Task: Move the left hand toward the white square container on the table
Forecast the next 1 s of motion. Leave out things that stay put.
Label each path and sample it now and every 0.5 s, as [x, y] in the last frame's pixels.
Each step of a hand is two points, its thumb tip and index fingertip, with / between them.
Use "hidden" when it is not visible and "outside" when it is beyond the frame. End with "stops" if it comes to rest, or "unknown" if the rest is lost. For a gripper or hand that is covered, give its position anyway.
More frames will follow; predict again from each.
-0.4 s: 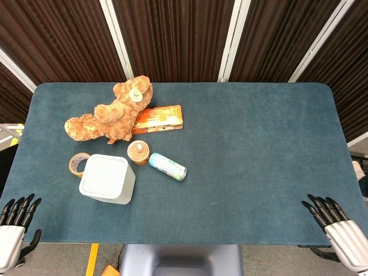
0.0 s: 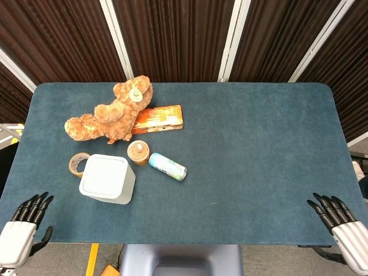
left robot hand: [51, 227]/[53, 197] [78, 214]/[90, 189] [91, 207]/[103, 182]
right robot hand: [313, 247]/[308, 201] [308, 254]/[299, 208] [306, 255]/[294, 209]

